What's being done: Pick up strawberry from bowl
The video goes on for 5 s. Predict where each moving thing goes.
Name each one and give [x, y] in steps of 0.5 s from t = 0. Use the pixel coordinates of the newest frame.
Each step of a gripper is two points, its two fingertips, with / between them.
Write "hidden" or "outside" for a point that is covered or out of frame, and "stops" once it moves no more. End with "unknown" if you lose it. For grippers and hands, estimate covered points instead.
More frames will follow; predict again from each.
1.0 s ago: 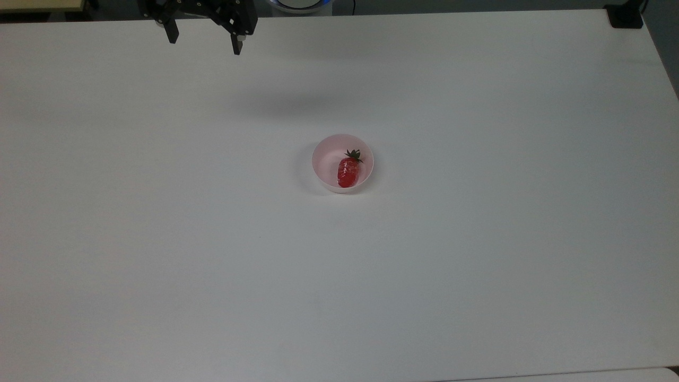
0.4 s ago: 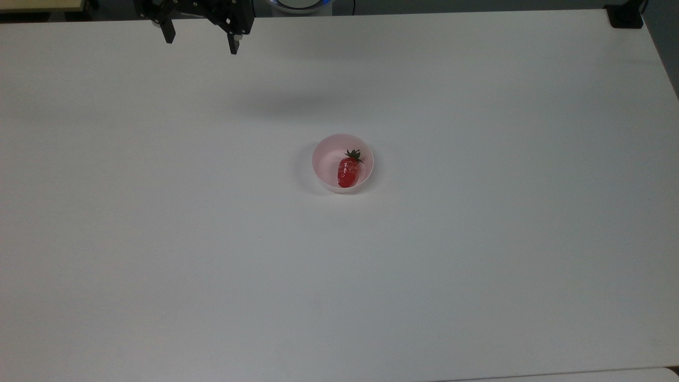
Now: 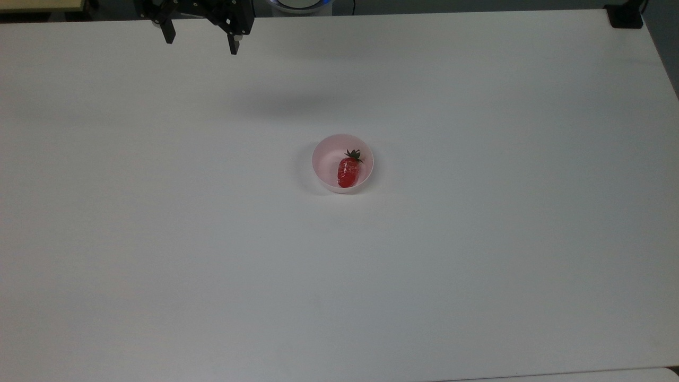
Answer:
red strawberry: [349, 170] [349, 170] [349, 170] [349, 170] [349, 170] [349, 170] [349, 170] [350, 170] [352, 170] [339, 163] [264, 145]
gripper: [175, 42]/[233, 50] [175, 42]/[233, 51] [188, 59]/[246, 62] [245, 80]/[300, 78] [299, 130]/[348, 134] [327, 144]/[367, 150] [331, 155]/[361, 160] [338, 168]/[365, 172] [345, 175]/[365, 178] [332, 161]/[353, 165] [254, 147]/[277, 149]

